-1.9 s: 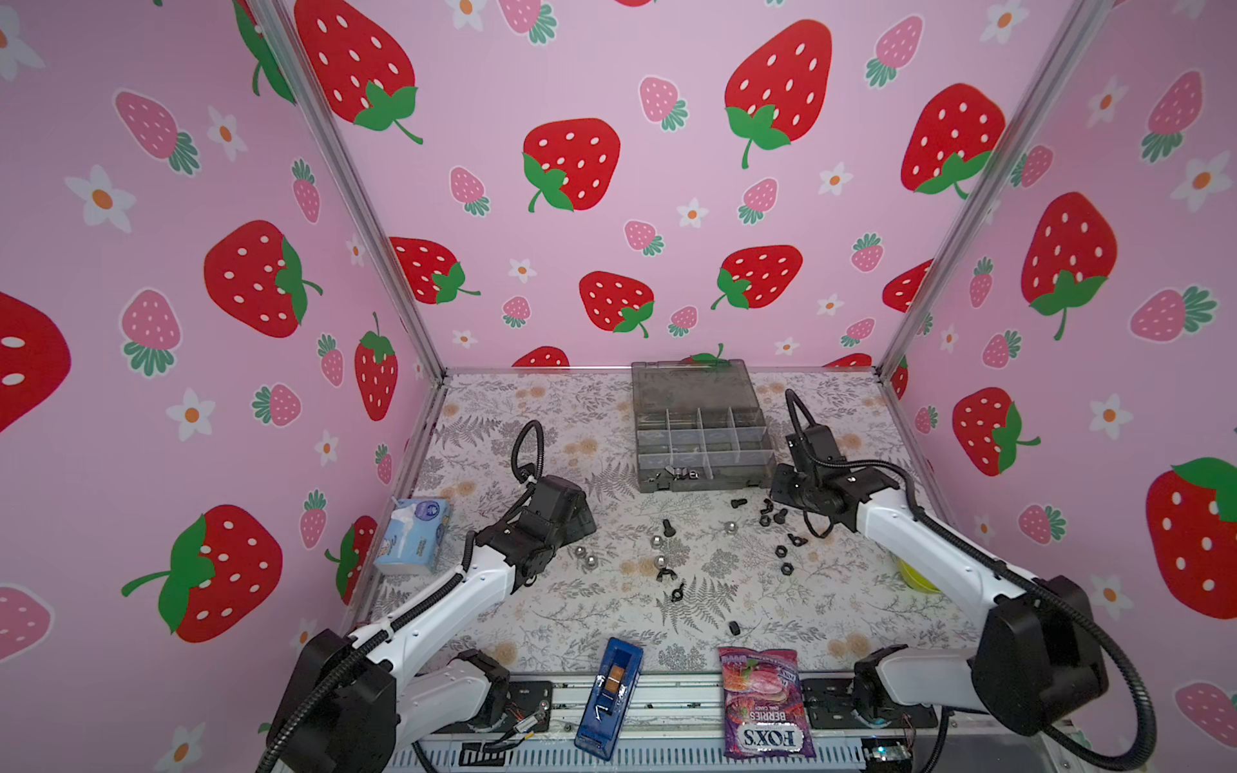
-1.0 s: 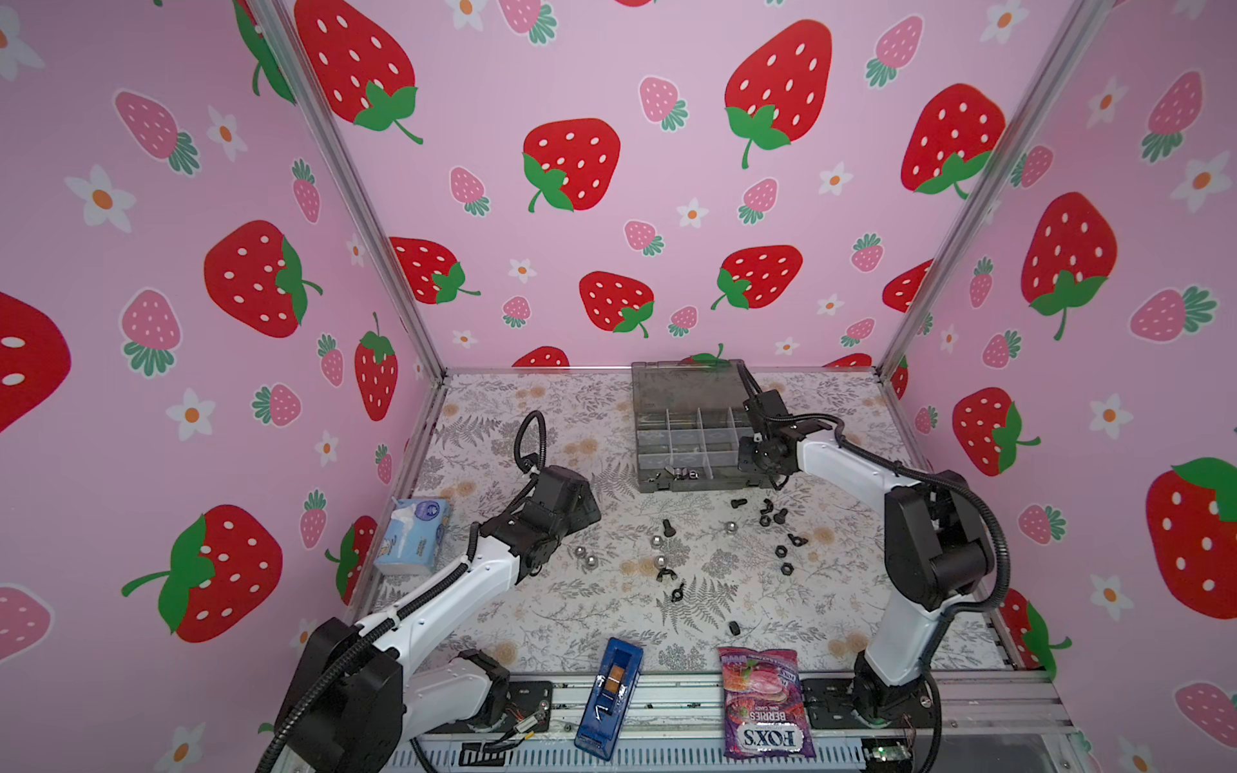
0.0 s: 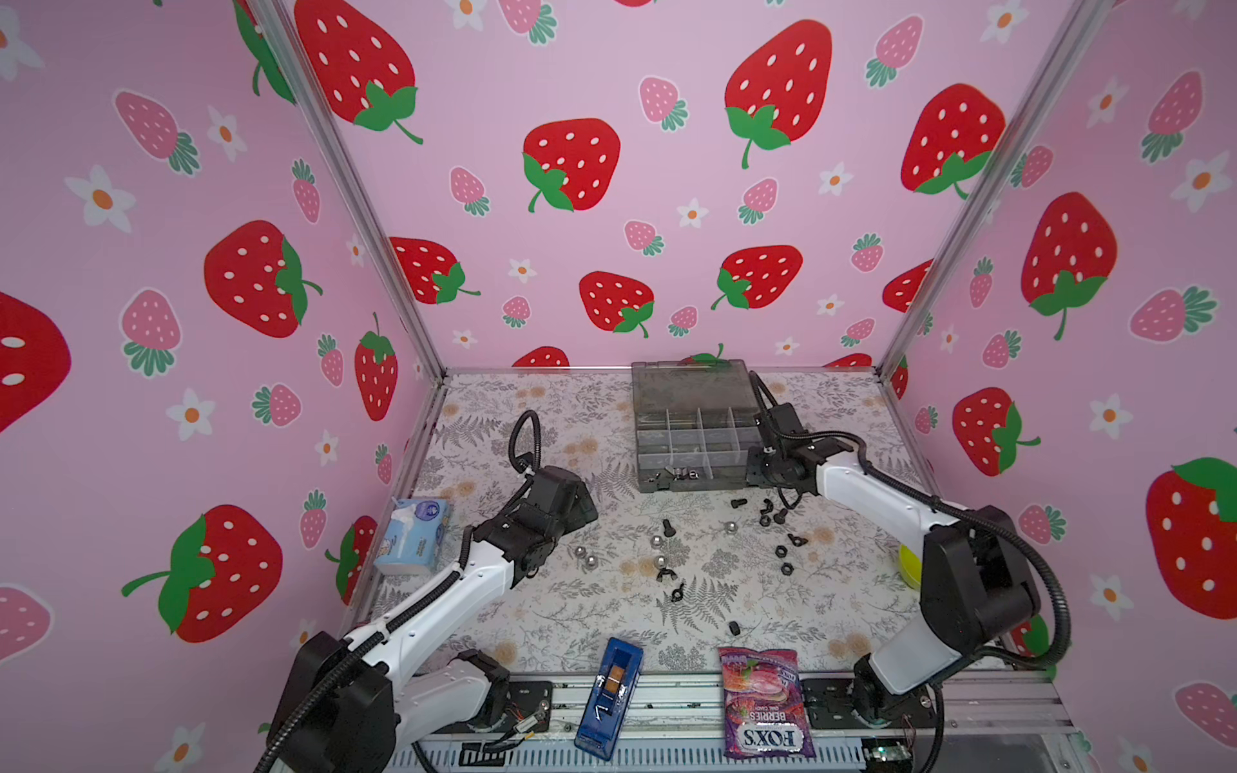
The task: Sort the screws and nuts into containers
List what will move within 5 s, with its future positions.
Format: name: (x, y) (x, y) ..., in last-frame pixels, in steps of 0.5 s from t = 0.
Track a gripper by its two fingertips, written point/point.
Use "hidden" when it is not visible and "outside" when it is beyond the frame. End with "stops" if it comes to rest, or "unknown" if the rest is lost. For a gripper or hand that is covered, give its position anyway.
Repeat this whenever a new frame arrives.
robot's right gripper: (751, 468)/(769, 471) (730, 506)/(756, 509) (724, 500)/(754, 505) (727, 499)/(754, 504) (732, 504)/(755, 509) (737, 509)/(753, 512) (738, 507)/(747, 509) (742, 496)/(751, 499) (741, 463)/(750, 465) stops

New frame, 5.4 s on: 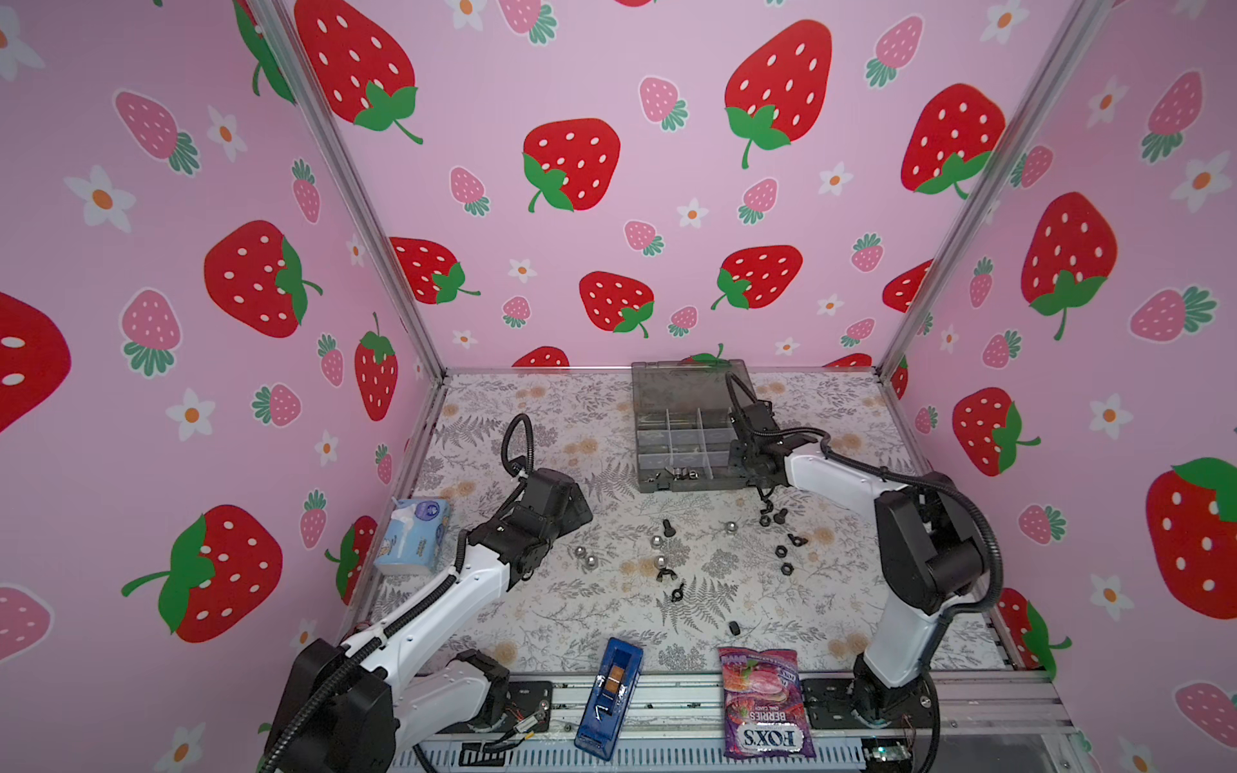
robot's right gripper: (740, 457)/(757, 460) (762, 465)/(779, 469) (781, 507)/(799, 513) (775, 512)/(793, 517) (775, 518)/(792, 524) (776, 517)/(791, 522) (776, 513)/(787, 517) (777, 512)/(787, 516) (784, 508)/(786, 509) (777, 514)/(793, 519) (774, 522)/(790, 525)

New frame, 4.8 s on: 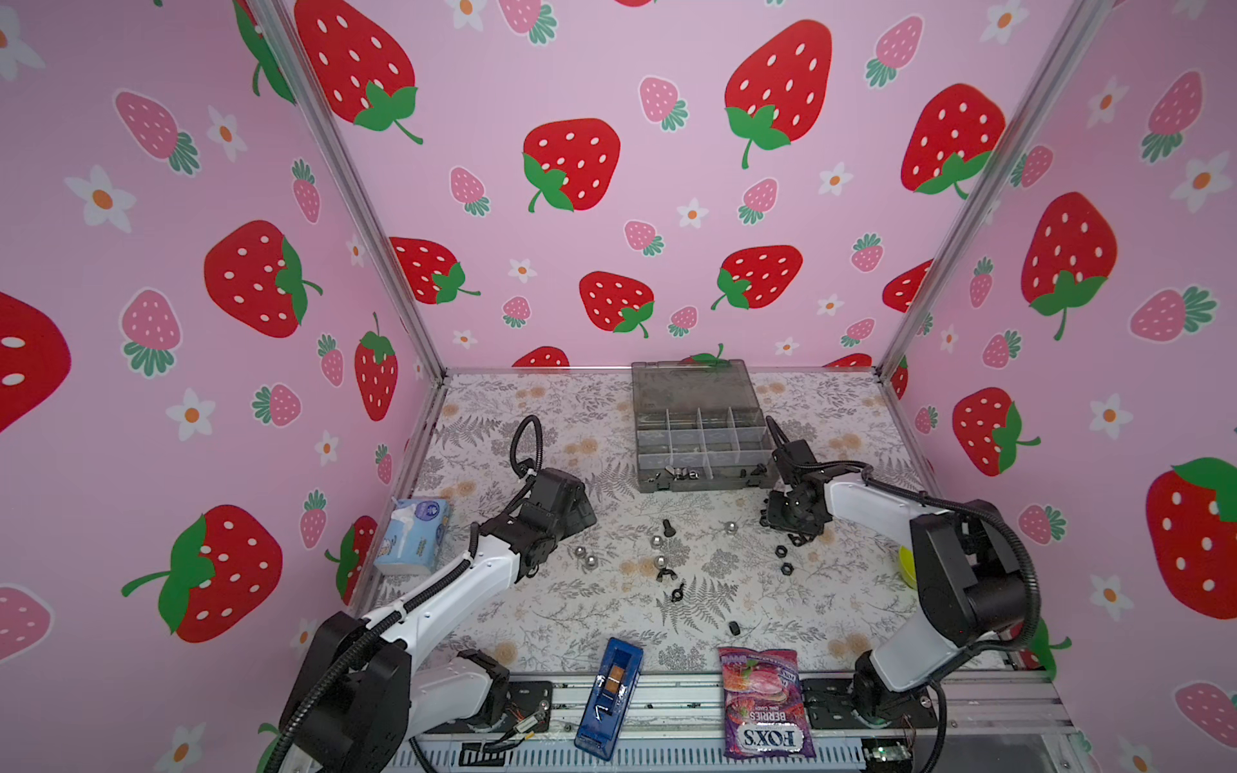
robot's right gripper: (775, 522)/(791, 526) (774, 523)/(789, 526) (776, 525)/(788, 527) (776, 523)/(788, 525) (774, 511)/(786, 513) (742, 463)/(753, 465) (724, 467)/(734, 468) (721, 468)/(737, 469) (708, 459)/(726, 457) (680, 487)/(697, 482) (662, 522)/(679, 515)

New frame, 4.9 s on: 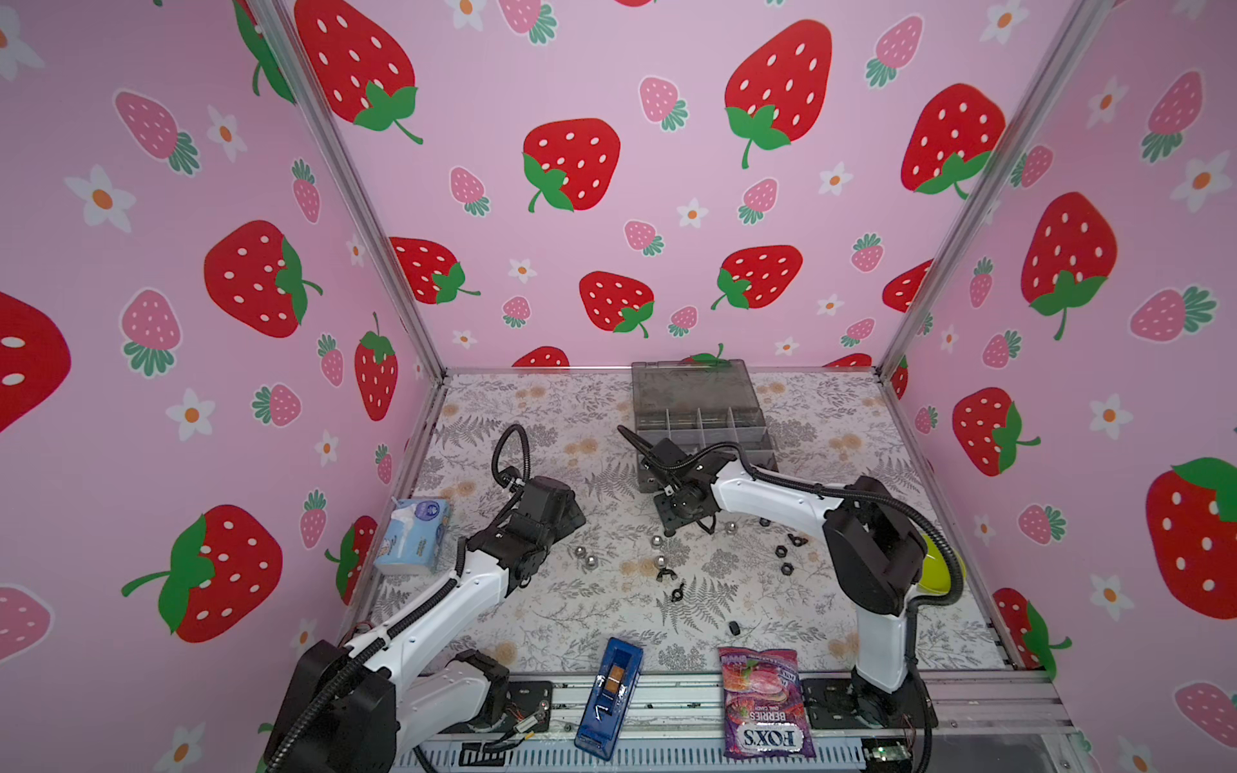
black screw: (669, 528) hidden hidden hidden hidden hidden hidden hidden hidden hidden (725, 472)
robot's left gripper: (527, 528)/(569, 503) (524, 529)/(566, 503) (523, 531)/(565, 505) (523, 532)/(565, 505) (522, 532)/(564, 505) (523, 533)/(566, 507) (523, 533)/(566, 507) (521, 533)/(563, 506) (519, 537)/(561, 511) (527, 549)/(573, 528) (555, 561)/(589, 551)
robot's right gripper: (667, 517)/(684, 511) (657, 526)/(672, 519) (660, 528)/(667, 524) (661, 527)/(666, 524) (670, 498)/(676, 497) (715, 462)/(721, 462) (714, 464)/(720, 464) (713, 466)/(719, 466) (712, 467)/(722, 467) (713, 455)/(731, 456) (719, 454)/(764, 458)

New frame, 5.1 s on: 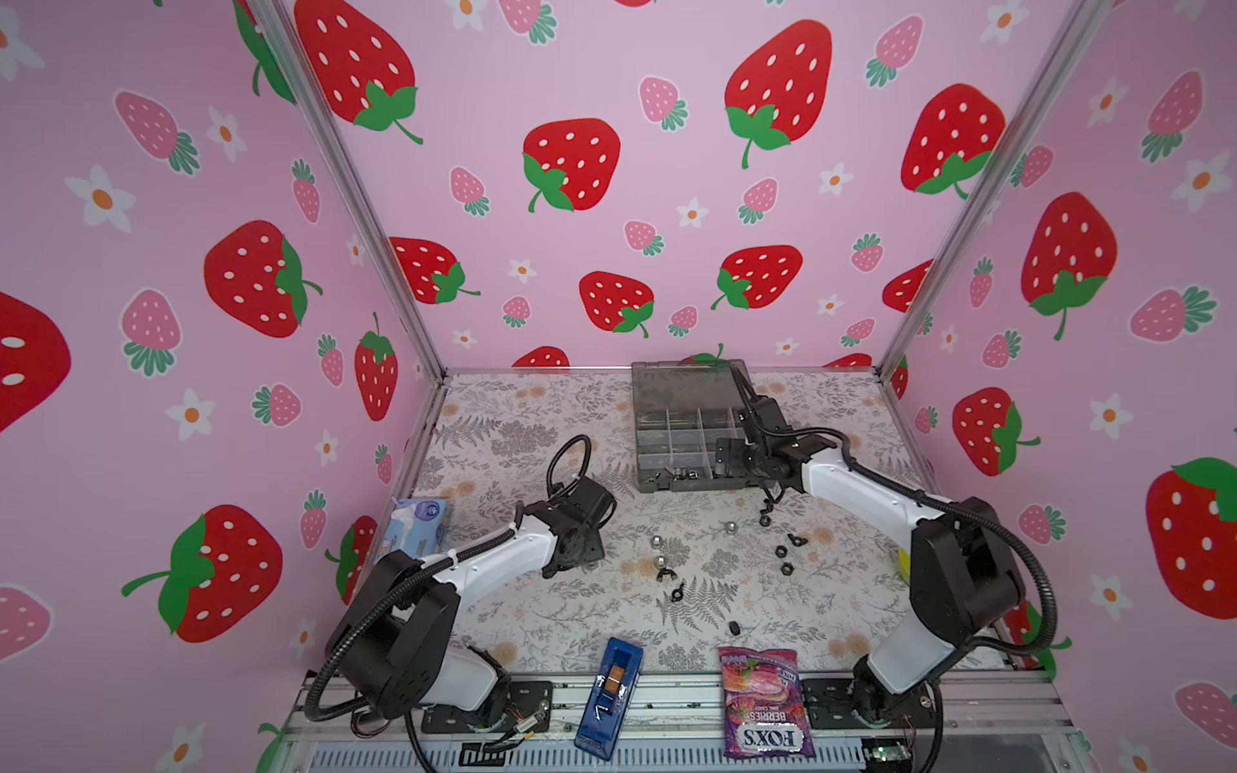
robot's left gripper: (558, 557)/(591, 548) (566, 557)/(591, 550) (569, 554)/(586, 549) (572, 553)/(585, 549) (574, 554)/(586, 550) (574, 556)/(586, 551) (575, 556)/(585, 552) (578, 541)/(588, 537) (597, 493)/(608, 491) (637, 439)/(647, 438) (660, 438)/(669, 438)

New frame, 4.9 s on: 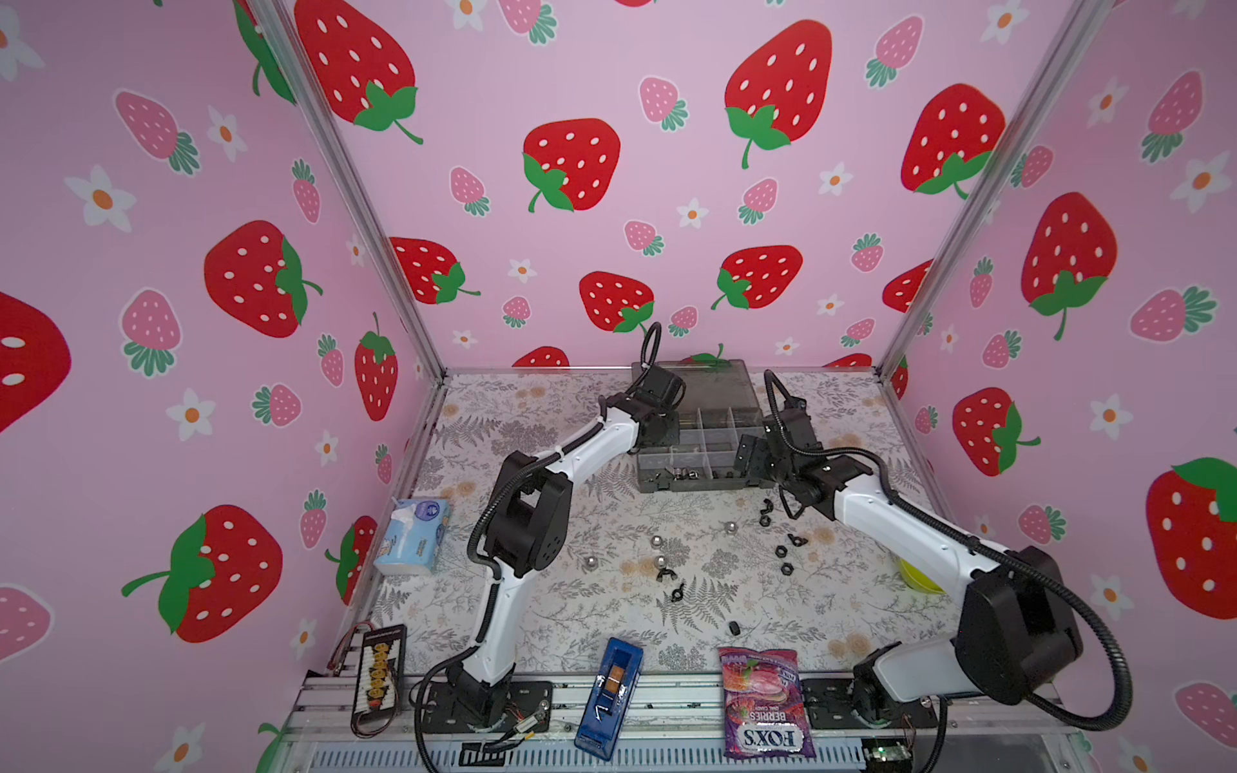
robot's left gripper: (659, 434)/(669, 434) (660, 443)/(670, 443) (656, 439)/(674, 440) (628, 439)/(659, 440) (584, 537)/(614, 536) (581, 563)/(605, 561) (581, 568)/(603, 567) (585, 564)/(601, 563) (587, 564)/(599, 563) (612, 508)/(624, 507) (655, 439)/(667, 439)
robot's right gripper: (742, 447)/(788, 459) (741, 447)/(787, 459) (742, 445)/(789, 458) (756, 444)/(803, 459) (761, 445)/(807, 462) (763, 448)/(809, 466) stops

